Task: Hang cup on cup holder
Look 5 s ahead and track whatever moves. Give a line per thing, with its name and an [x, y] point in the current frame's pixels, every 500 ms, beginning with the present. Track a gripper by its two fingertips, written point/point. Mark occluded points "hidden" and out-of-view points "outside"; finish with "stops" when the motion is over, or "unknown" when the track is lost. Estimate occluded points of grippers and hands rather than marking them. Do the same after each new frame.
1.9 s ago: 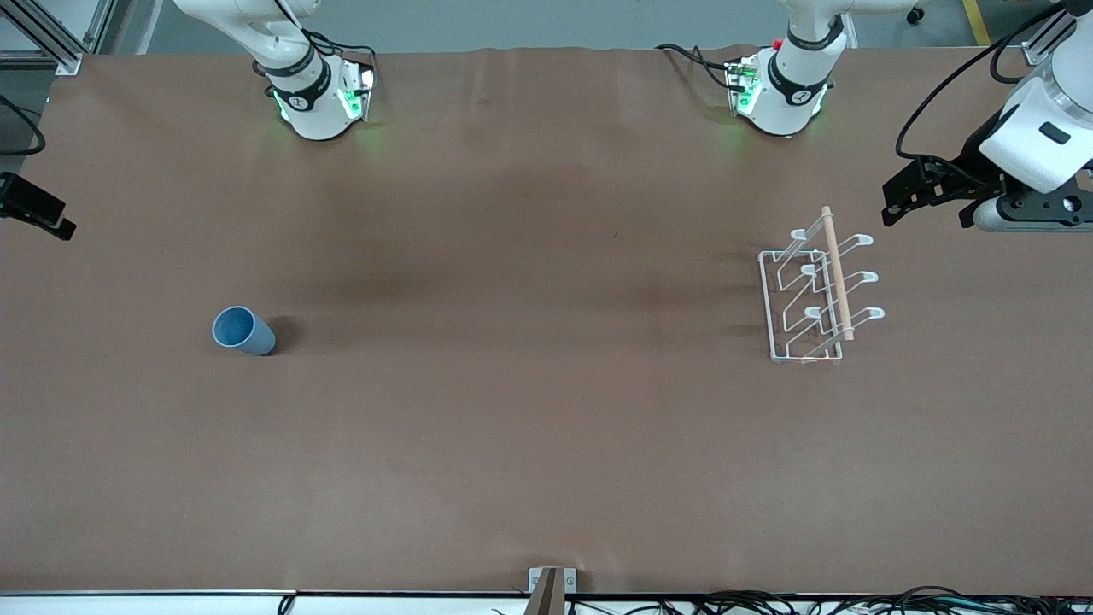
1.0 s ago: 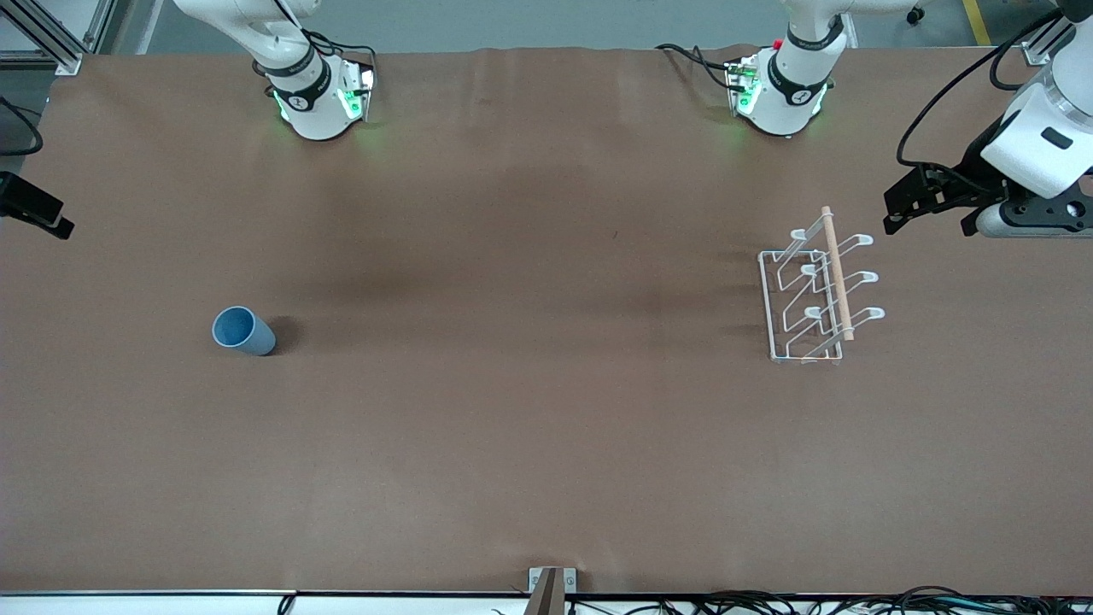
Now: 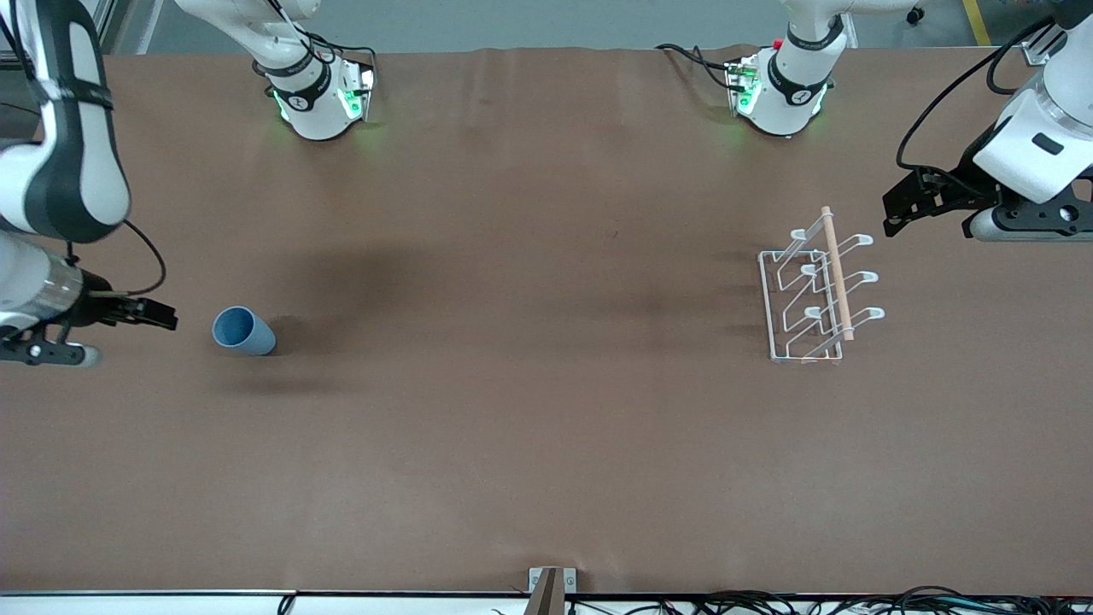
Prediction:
blue cup: [244, 331] [244, 331] [246, 331] [244, 334] [231, 333] [237, 320] [307, 286] [378, 251] [446, 222] [503, 200] [517, 193]
robot's left gripper: [890, 231]/[962, 232] [889, 232]/[961, 233] [888, 232]/[960, 233] [887, 232]/[959, 233] [886, 232]/[958, 233] [886, 232]/[959, 234] [890, 225]/[964, 239] [843, 202]/[908, 243] [704, 138]/[743, 196] [588, 116]/[608, 179] [540, 139]/[553, 199]
robot's right gripper: [115, 319]/[170, 323] [171, 337]/[220, 335] [189, 338]/[234, 336] [214, 336]/[227, 335] [215, 336]/[217, 336] [200, 322]/[202, 322] [277, 291]/[278, 291] [370, 256]/[370, 255] [444, 223]/[445, 223] [495, 201]/[496, 201] [508, 198]/[509, 197]

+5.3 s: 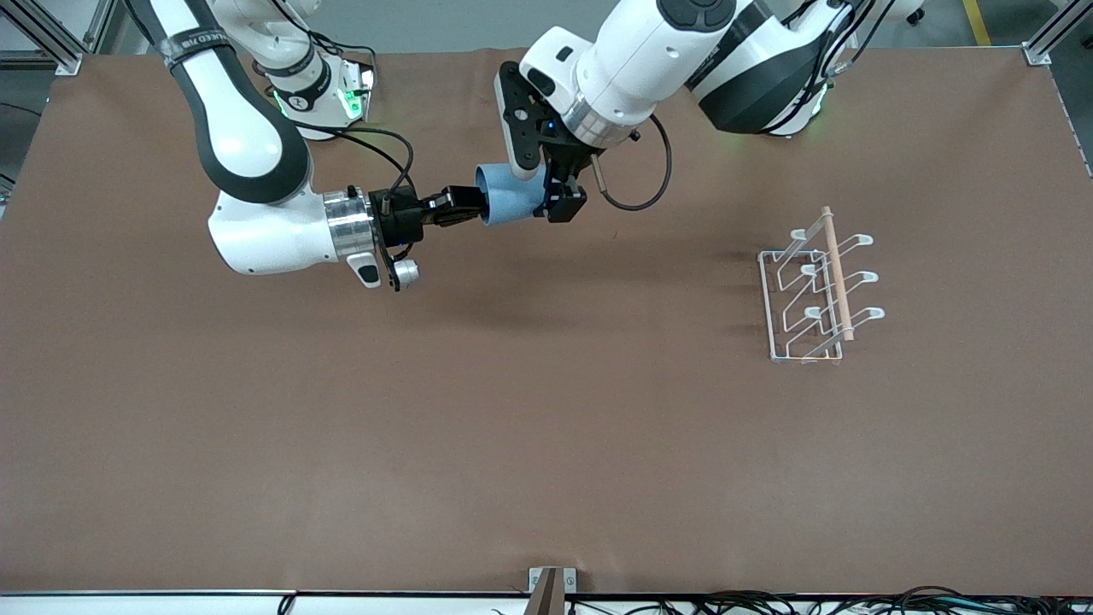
blue cup: [519, 193] [520, 193] [538, 192] [556, 190] [602, 184] [700, 172] [765, 184] [809, 227] [824, 266] [822, 282] [818, 295]
robot's left gripper: [526, 153]/[538, 213] [514, 165]/[526, 222] [513, 174]/[523, 221] [516, 175]/[527, 222] [605, 162]/[621, 209] [704, 146]/[719, 192] [767, 161]/[780, 207] [818, 204]/[825, 251] [834, 248]/[832, 294] [851, 279]/[845, 324] [854, 290]/[848, 333]
robot's right gripper: [509, 197]/[510, 196] [509, 197]/[510, 197] [509, 198]/[510, 198] [500, 203]/[509, 193] [411, 222]/[420, 212] [258, 263]/[294, 263] [116, 306]/[173, 311] outside/[66, 254] [7, 222]/[74, 240] outside/[52, 249] outside/[66, 241]

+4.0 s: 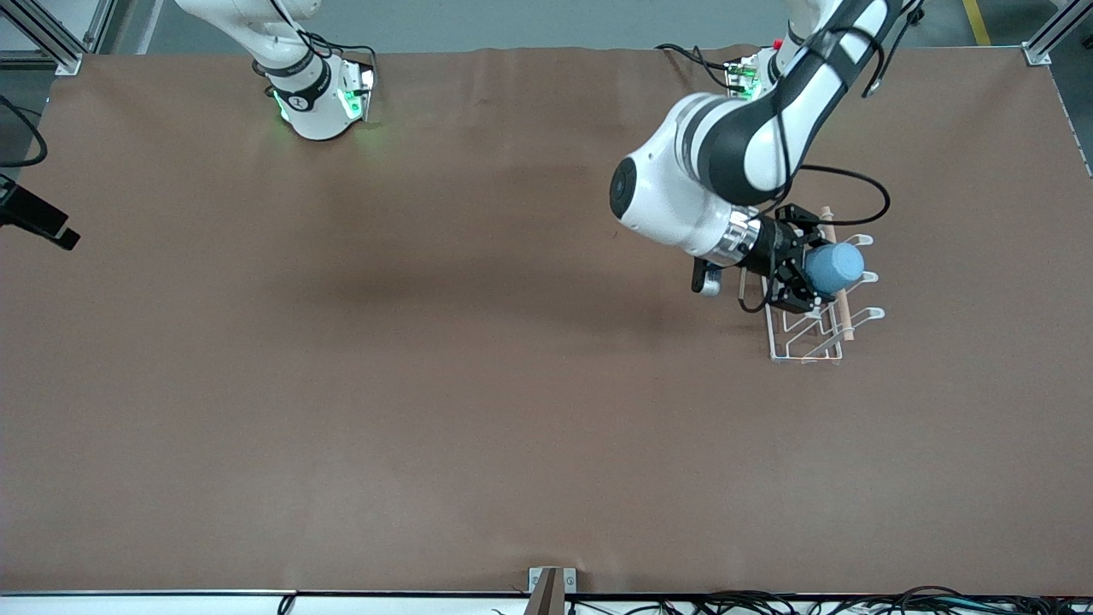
blue cup: [825, 270] [821, 283] [818, 296] [815, 309] [811, 310] [806, 311] stops
robot's left gripper: [835, 252]/[832, 298] [853, 282]/[846, 326] [852, 290]/[846, 333] [841, 289]/[835, 330] [838, 288]/[833, 330] [831, 289]/[827, 330] [823, 288]/[823, 328] [822, 287]/[828, 330] [821, 276]/[832, 327] [823, 276]/[863, 319] [828, 279]/[893, 309]

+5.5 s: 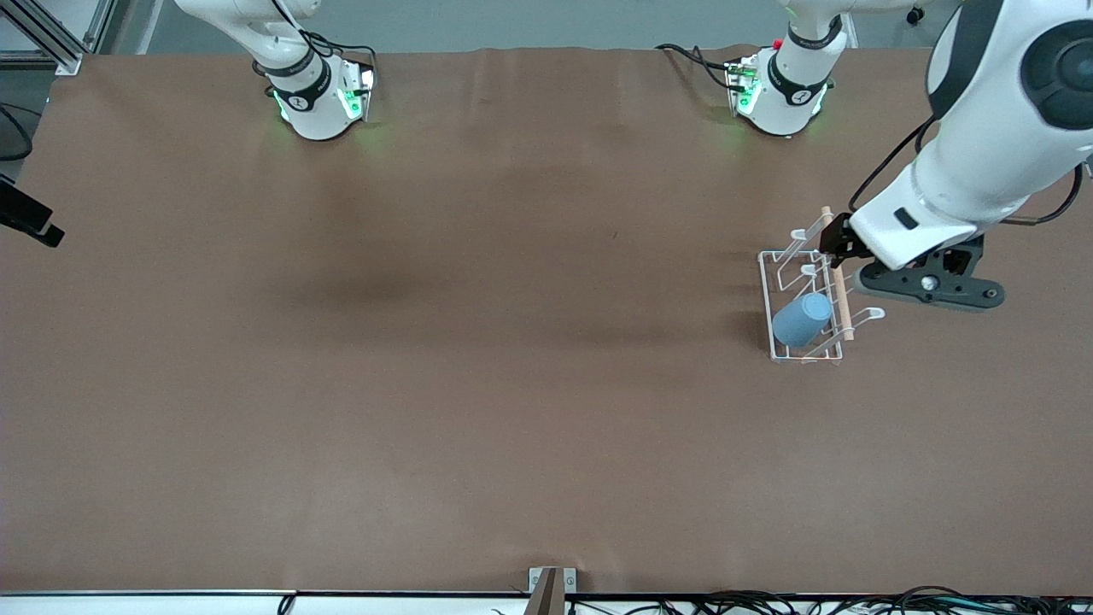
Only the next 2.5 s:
robot's left gripper: [837, 262]/[911, 274] [872, 223]/[947, 228] [891, 225]/[964, 229] [909, 208]/[984, 210] [903, 203]/[979, 201] [903, 203]/[978, 202]

